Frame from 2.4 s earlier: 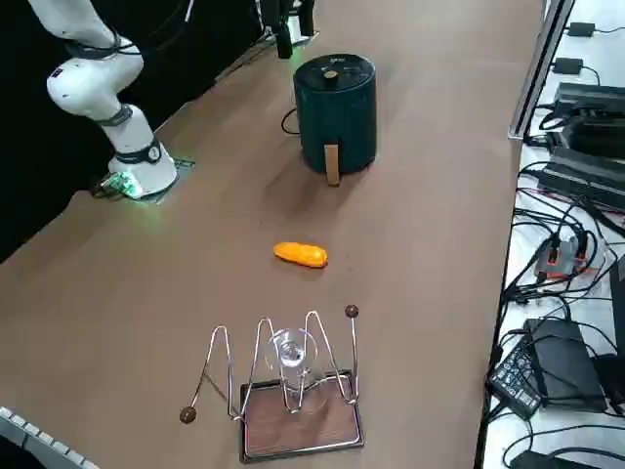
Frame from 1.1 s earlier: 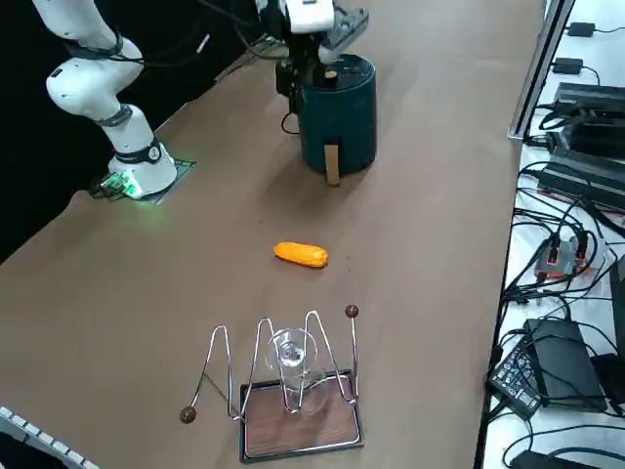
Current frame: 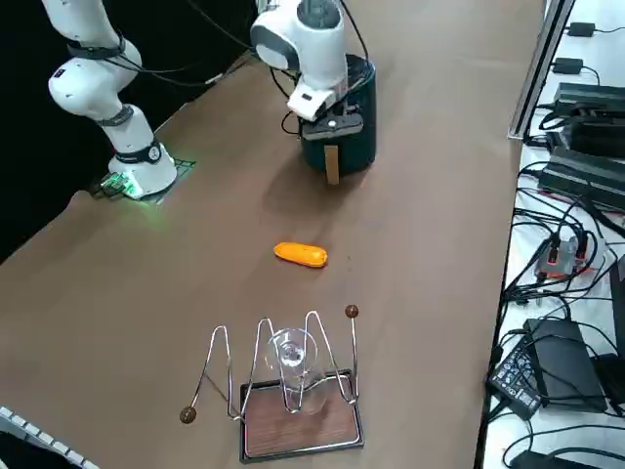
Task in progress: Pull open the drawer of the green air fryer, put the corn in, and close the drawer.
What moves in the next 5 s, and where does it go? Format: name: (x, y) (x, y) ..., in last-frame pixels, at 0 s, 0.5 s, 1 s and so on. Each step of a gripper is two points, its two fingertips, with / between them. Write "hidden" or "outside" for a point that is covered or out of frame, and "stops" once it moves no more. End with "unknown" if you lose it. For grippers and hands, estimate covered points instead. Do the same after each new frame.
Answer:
green air fryer drawer with wooden handle: (337, 149) (337, 149) (337, 149) (337, 149) (337, 149) (337, 151) (336, 155) (335, 159) (335, 163) (334, 167) (334, 170)
gripper: (322, 146)/(356, 140) (321, 151)/(355, 149) (319, 152)/(353, 152) (320, 151)/(352, 151) (323, 151)/(351, 151) (331, 153)/(347, 153) (330, 155)/(347, 155) (327, 163)/(343, 164) (324, 171)/(341, 172) (323, 174)/(340, 174) (318, 173)/(347, 172)

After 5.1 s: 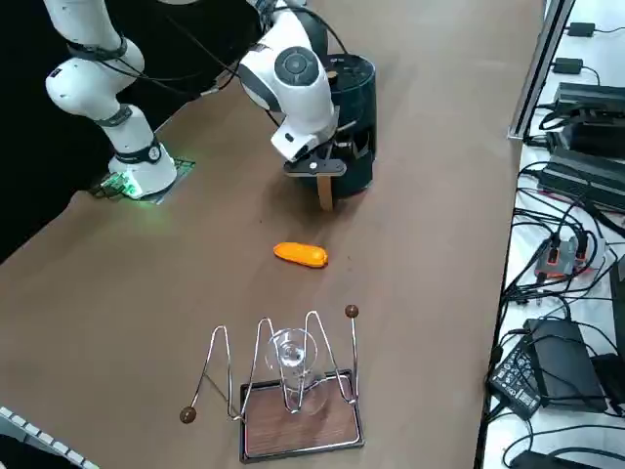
yellow-orange corn cob: (301, 254) (301, 254) (301, 254) (301, 254) (301, 254) (306, 244) (311, 235) (321, 212) (343, 148) (339, 144) (335, 140)
gripper: (317, 171)/(351, 171) (310, 179)/(347, 173) (297, 207)/(328, 186) (293, 235)/(316, 209) (293, 258)/(313, 230) (299, 270)/(317, 244) (309, 267)/(320, 249) (325, 223)/(335, 205) (347, 163)/(358, 145) (347, 148)/(358, 132) (339, 153)/(350, 137)

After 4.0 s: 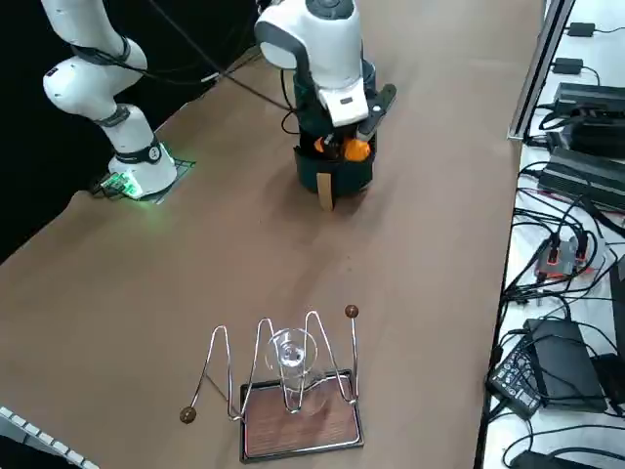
gripper: (347, 163)/(358, 145) (347, 148)/(358, 132) (339, 153)/(350, 137) (331, 153)/(350, 129) (323, 156)/(345, 131) (304, 178)/(337, 162) (305, 188)/(341, 183) (311, 186)/(346, 184) (313, 186)/(348, 185) (316, 185)/(349, 185) (318, 187)/(350, 187)

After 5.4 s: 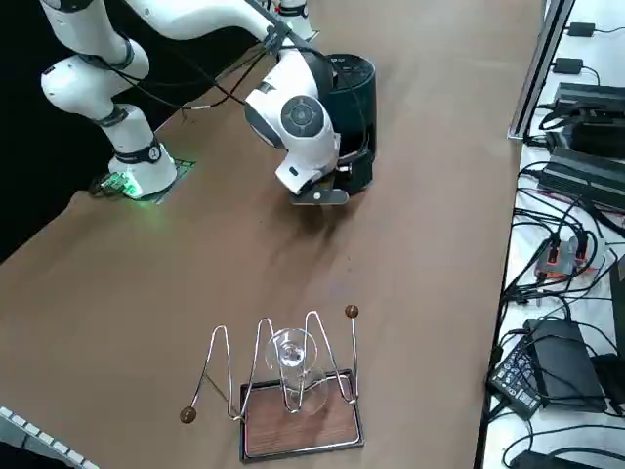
green air fryer drawer with wooden handle: (334, 171) (336, 170) (337, 167) (339, 162) (339, 160) stops
gripper: (320, 188)/(349, 187) (327, 188)/(343, 188) (329, 186)/(346, 185) (332, 177)/(349, 176) (333, 173)/(350, 171) stops

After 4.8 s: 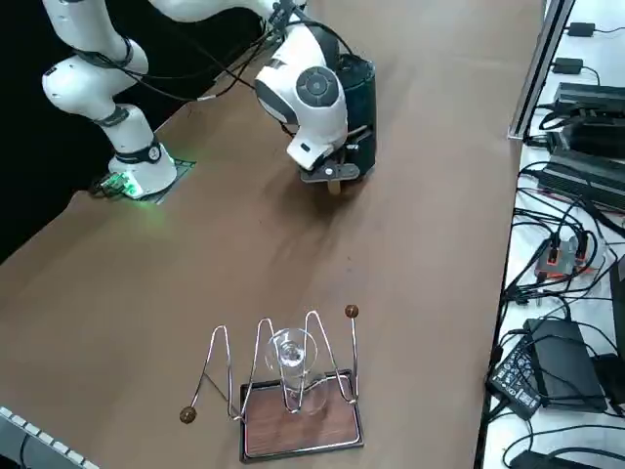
gripper: (332, 170)/(348, 168) (330, 170)/(346, 169) (330, 169)/(346, 168) (331, 166)/(347, 165) (334, 163)/(349, 162) (335, 162)/(351, 161) (335, 159)/(362, 156) (332, 145)/(367, 139) (322, 134)/(359, 123) (321, 118)/(354, 97) (316, 94)/(340, 69)

